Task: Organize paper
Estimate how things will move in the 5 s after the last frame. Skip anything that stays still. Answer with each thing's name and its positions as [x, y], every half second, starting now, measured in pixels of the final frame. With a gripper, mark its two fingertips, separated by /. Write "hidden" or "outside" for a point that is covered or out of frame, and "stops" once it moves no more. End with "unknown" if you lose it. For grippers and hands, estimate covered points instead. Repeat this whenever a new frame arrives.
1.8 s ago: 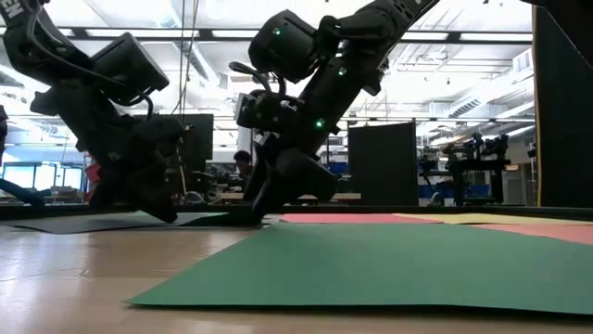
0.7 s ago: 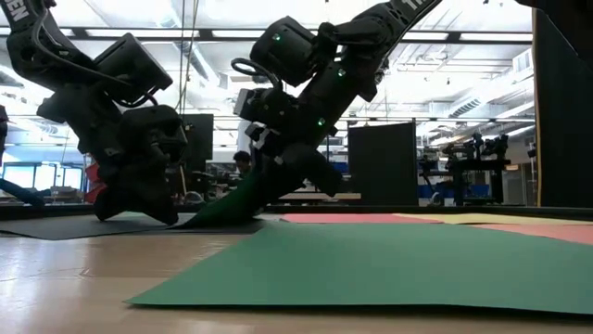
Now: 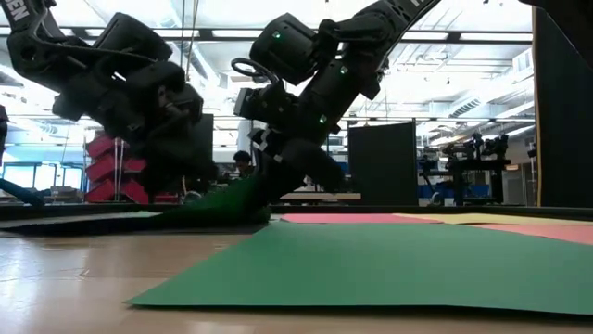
green paper sheet: [183, 211] [176, 200] [181, 188] [182, 187] [182, 187] [182, 187] [178, 187] [158, 179] [148, 155] [169, 112] [219, 94]
black paper sheet: [91, 225] [74, 210] [68, 206] [67, 207] [67, 208] [67, 208] [66, 204] [61, 189] [51, 173] [57, 174] [80, 202]
robot's left gripper: [217, 178]/[217, 175] [224, 144]/[224, 142] [197, 86]/[196, 84] [148, 80]/[148, 80] [136, 126]/[130, 114] [187, 178]/[187, 174] [197, 183]/[198, 183] [214, 153]/[214, 153] [193, 107]/[193, 107] [204, 29]/[204, 29] outside
robot's right gripper: [245, 209]/[245, 209] [242, 194]/[242, 194] [232, 157]/[232, 157] [235, 156]/[235, 156] [235, 157]/[235, 157] [235, 157]/[235, 157] [236, 157]/[236, 157] [227, 141]/[227, 141] [237, 93]/[237, 93] [288, 13]/[288, 13] outside

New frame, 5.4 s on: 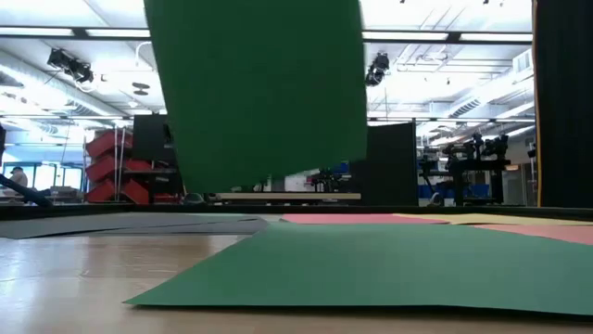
green paper sheet: [259, 79] [320, 93] [342, 100] [354, 102] [357, 102] [348, 95] [326, 82] [331, 79] [359, 112] [374, 124] [360, 121]
green paper sheet: [389, 267] [389, 267] [390, 258] [391, 251] stops
robot's left gripper: outside outside outside outside outside outside outside outside [372, 14]/[372, 14] [370, 25]/[370, 25] [340, 13]/[340, 13]
robot's right gripper: outside outside outside outside outside [471, 104]/[471, 104] outside outside outside outside outside

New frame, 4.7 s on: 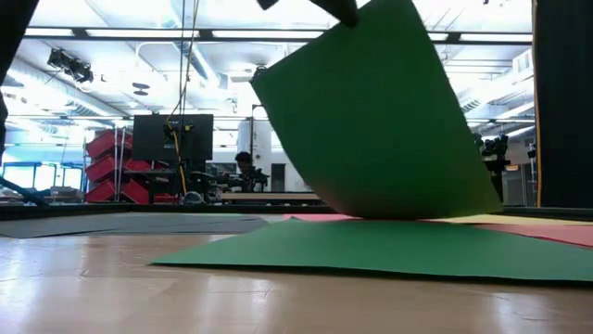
green paper sheet: [374, 121] [350, 121] [347, 130] [344, 137] [348, 133] [348, 133] [348, 133] [354, 130] [351, 162] [342, 218] [338, 240]
robot's left gripper: [354, 25]/[354, 25] [314, 19]/[314, 19] outside [339, 46]/[339, 46] [342, 37]/[342, 37] [342, 38]/[342, 38] [346, 37]/[346, 37] [359, 28]/[359, 28] [367, 23]/[367, 23] [316, 49]/[316, 49] [261, 103]/[261, 103]
robot's right gripper: outside outside outside outside outside [574, 70]/[574, 70] outside [547, 71]/[548, 80] [544, 68]/[517, 112] [499, 138]/[495, 156] [522, 119]/[521, 120]

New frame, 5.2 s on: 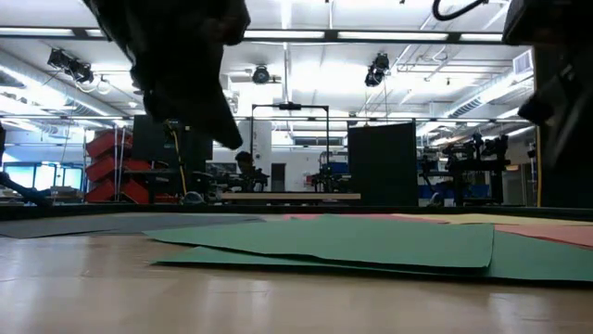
green paper sheet: [338, 240] [338, 240] [340, 240] [361, 249] [347, 257] [346, 266] [327, 272] [324, 275] [324, 275] [324, 277] [327, 281]
green paper sheet: [391, 250] [391, 250] [391, 250] [380, 255] [375, 259] [369, 267] [357, 274] [352, 276] [352, 276] [347, 278] [343, 281]
robot's left gripper: [240, 144]/[240, 144] [201, 191]/[201, 191] [173, 227]/[173, 227] [174, 249]/[174, 249] [99, 258]/[99, 258] [98, 258]/[98, 258] [52, 233]/[52, 233] [79, 222]/[79, 222] [77, 265]/[77, 265] [77, 269]/[77, 269] [90, 281]/[90, 281]
robot's right gripper: [554, 173]/[554, 173] [587, 249]/[587, 249] [556, 246]/[556, 246] [552, 286]/[552, 286] [565, 273]/[565, 273] outside outside outside outside outside outside

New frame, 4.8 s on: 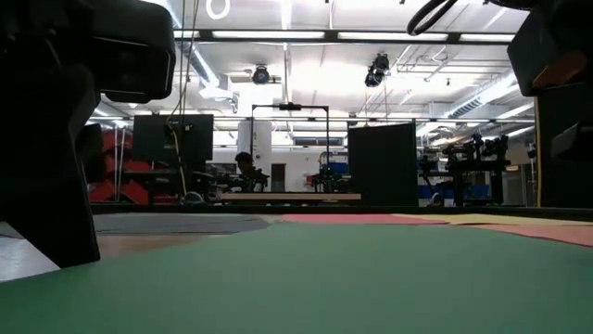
green paper sheet: [324, 280] [332, 281] [332, 281] [326, 280] [326, 280] [332, 281] [333, 281] [334, 281] [334, 281] [338, 281] [348, 280]
robot's left gripper: [78, 274]/[78, 274] [108, 275]/[108, 275] [113, 273]/[113, 273] [126, 269]/[126, 269] [133, 266]/[133, 266] [123, 255]/[123, 255] [241, 156]/[241, 156] [320, 163]/[320, 163] [351, 207]/[351, 207] [350, 225]/[350, 225] [353, 200]/[353, 200]

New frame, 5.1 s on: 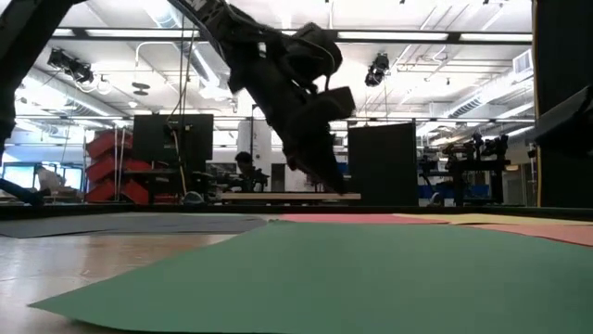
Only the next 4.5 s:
green paper sheet: [350, 280] [350, 280] [350, 280] [350, 280] [350, 280] [350, 280] [350, 280] [349, 281] [343, 281] [338, 277]
black paper sheet: [176, 226] [176, 226] [176, 226] [176, 226] [176, 226] [154, 226] [148, 225] stops
robot's left gripper: [345, 193]/[345, 193] [281, 181]/[281, 181] [267, 197]/[267, 197] [247, 208]/[247, 208] [240, 227]/[240, 227] [200, 228]/[200, 228] [247, 196]/[247, 196] [249, 225]/[249, 225] [253, 231]/[253, 231] [249, 235]/[249, 235]
robot's right gripper: outside outside [507, 183]/[507, 183] [484, 206]/[484, 206] [450, 210]/[450, 210] [451, 211]/[451, 211] [450, 198]/[450, 198] [485, 211]/[485, 211] [477, 233]/[477, 233] [468, 231]/[468, 231]

